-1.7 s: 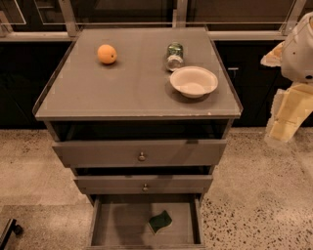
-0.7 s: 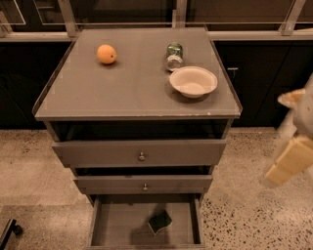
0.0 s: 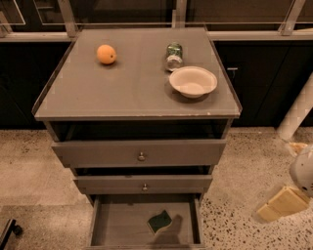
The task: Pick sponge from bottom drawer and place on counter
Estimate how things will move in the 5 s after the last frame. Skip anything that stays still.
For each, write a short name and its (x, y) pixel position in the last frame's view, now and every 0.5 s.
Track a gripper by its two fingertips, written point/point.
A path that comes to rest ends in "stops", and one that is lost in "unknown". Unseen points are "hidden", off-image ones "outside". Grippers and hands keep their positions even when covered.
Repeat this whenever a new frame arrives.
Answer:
robot gripper: (256, 217)/(288, 145) (251, 223)/(282, 155) (232, 238)/(270, 181) (215, 248)/(259, 205) (213, 248)/(258, 203) (205, 244)/(246, 205) (199, 240)/(236, 204) (196, 237)/(230, 202) (192, 239)/(230, 208) (186, 241)/(225, 217) (181, 244)/(219, 223)

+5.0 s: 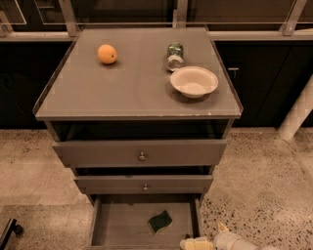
robot gripper: (181, 244)/(219, 223) (177, 245)/(215, 224) (167, 244)/(202, 222) (156, 244)/(188, 220) (150, 245)/(181, 221) (148, 241)/(179, 219) (146, 238)/(176, 215) (145, 236)/(175, 214) (144, 232)/(174, 211) (143, 230)/(172, 209) (142, 231)/(170, 208)

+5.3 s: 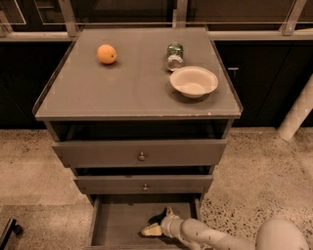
green and yellow sponge: (160, 220) (160, 220) (161, 220) (161, 220) (162, 220) (162, 219) (163, 219) (163, 219) (164, 219) (167, 216) (167, 215)
robot gripper: (142, 231)/(169, 208) (143, 233)/(170, 208) (144, 233)/(172, 209) (143, 235)/(172, 210) (144, 232)/(172, 210) (147, 228)/(172, 210) (151, 224)/(172, 210) (152, 223)/(173, 211) (154, 224)/(174, 212) (156, 221)/(177, 209) (157, 221)/(178, 208)

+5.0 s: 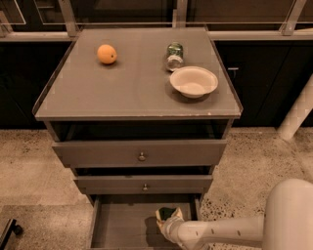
green and yellow sponge: (167, 215) (171, 209) (179, 198) (184, 196) (182, 196) (179, 195) (178, 192) (180, 189) (189, 178) (198, 165) (197, 163)
robot gripper: (157, 221)/(178, 208) (161, 214)/(181, 201) (169, 202)/(189, 189) (174, 198)/(192, 187) (173, 198)/(190, 186) (169, 200)/(188, 183) (166, 197)/(187, 177) (169, 194)/(190, 173) (178, 185)/(199, 161) (184, 170)/(205, 146) (181, 168)/(201, 143)

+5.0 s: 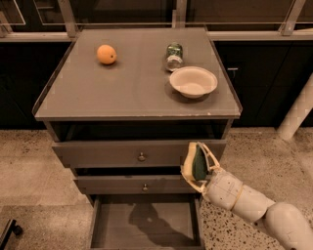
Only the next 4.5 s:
green and yellow sponge: (197, 163) (190, 151) (183, 138) (175, 124) (166, 108) (156, 91) (148, 79) (142, 75) (139, 73) (139, 72)
robot gripper: (181, 168)/(201, 143) (175, 158)/(193, 130) (169, 147)/(185, 116) (162, 135)/(176, 102) (153, 120)/(164, 87) (145, 105)/(153, 71) (138, 93)/(144, 61) (133, 88)/(139, 59) (131, 85)/(137, 58) (130, 84)/(137, 57)

